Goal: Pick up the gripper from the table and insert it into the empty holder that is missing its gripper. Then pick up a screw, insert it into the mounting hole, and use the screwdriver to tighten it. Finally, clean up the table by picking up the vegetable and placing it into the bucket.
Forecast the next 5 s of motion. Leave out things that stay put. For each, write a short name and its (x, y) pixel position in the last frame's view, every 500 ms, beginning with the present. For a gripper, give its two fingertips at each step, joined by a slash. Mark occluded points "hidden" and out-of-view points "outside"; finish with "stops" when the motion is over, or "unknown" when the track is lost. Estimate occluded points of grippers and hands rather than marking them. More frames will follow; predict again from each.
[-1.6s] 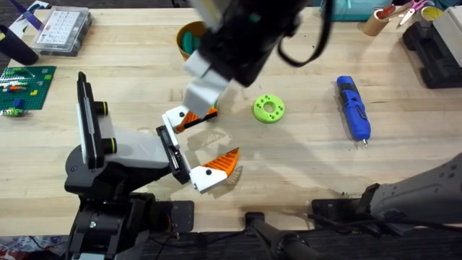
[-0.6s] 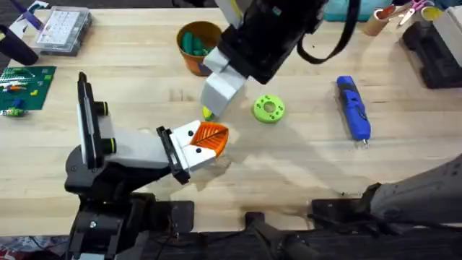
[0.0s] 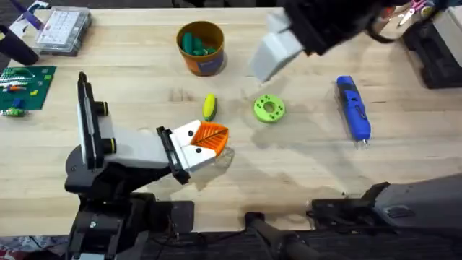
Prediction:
blue electric screwdriver: (354, 109) (354, 109) (354, 109) (354, 109) (354, 109) (354, 109) (354, 109) (354, 109) (357, 108) (359, 108) (360, 118)
robot's right gripper: (263, 78)/(304, 55) (329, 109)/(372, 97) (347, 88)/(384, 91) (342, 81)/(374, 81) (335, 92)/(362, 90) (332, 97)/(358, 94) (333, 98)/(358, 94) (333, 98)/(359, 95) (348, 95)/(350, 94) (350, 95)/(350, 95) (350, 103)/(350, 103)

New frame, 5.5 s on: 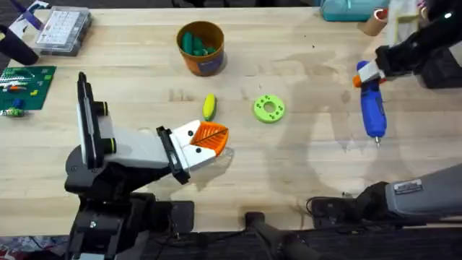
blue electric screwdriver: (372, 101) (387, 73) (391, 46) (379, 22) (366, 2) (345, 0) (293, 0) (222, 2) (193, 19) (168, 43) (154, 51)
robot's right gripper: (360, 86)/(360, 86) (382, 52)/(382, 52) (401, 4)/(401, 4) outside outside outside outside outside outside outside (106, 9)/(106, 9)

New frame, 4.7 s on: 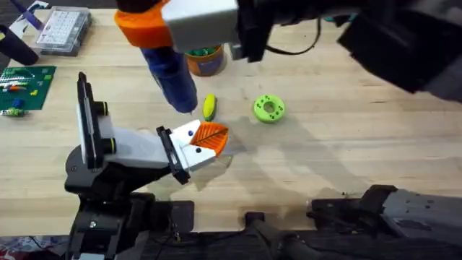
blue electric screwdriver: (160, 49) (150, 52) (148, 54) (146, 56) (147, 59) (147, 60) (148, 63) (148, 65) (141, 50) (150, 22) (243, 28)
robot's right gripper: (110, 2)/(110, 2) (101, 18)/(101, 18) (107, 35)/(107, 35) (107, 39)/(107, 39) (109, 46)/(109, 46) (109, 46)/(109, 46) (112, 52)/(112, 52) (114, 54)/(114, 54) (105, 46)/(105, 46) outside outside

